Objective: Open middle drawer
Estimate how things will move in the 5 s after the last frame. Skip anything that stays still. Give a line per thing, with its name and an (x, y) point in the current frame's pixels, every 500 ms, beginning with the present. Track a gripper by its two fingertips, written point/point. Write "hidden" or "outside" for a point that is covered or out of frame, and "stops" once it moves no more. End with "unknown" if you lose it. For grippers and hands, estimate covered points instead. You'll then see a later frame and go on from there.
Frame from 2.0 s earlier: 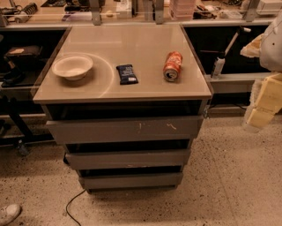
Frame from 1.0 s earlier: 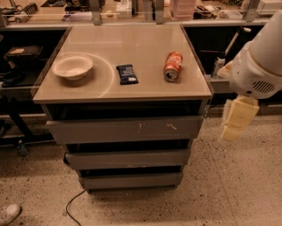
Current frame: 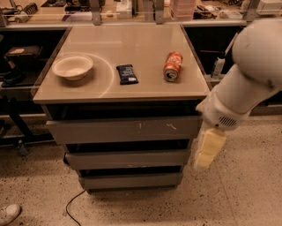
robot gripper: (200, 168)/(197, 108) (173, 188)/(179, 136) (162, 192)/(171, 145) (155, 194)/(167, 151) (152, 192)/(167, 155) (150, 187)/(167, 155) (151, 183)/(167, 154) (150, 177)/(166, 151) (148, 174)/(163, 149) (146, 175)/(161, 149) (145, 178)/(159, 151)

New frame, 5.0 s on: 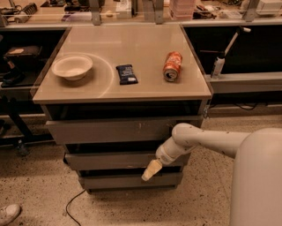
gray wooden drawer: (128, 156) (128, 159) (128, 163) (128, 168) (128, 171) (128, 175) (128, 176) (128, 177) (128, 179) (128, 182) (129, 183)
robot gripper: (145, 178)/(159, 151) (145, 182)/(158, 156) (148, 190)/(161, 162) (153, 200)/(165, 170) (158, 208)/(169, 176) (163, 217)/(173, 183) (164, 220)/(175, 186) (166, 224)/(176, 189) (168, 224)/(177, 193) (173, 224)/(181, 197) (183, 224)/(190, 204)

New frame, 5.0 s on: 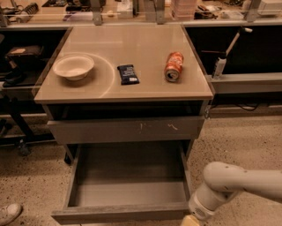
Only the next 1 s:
gray wooden drawer: (129, 183) (128, 189) (129, 194)
robot gripper: (183, 224)/(190, 204) (186, 224)/(192, 210) (193, 224)/(198, 219)

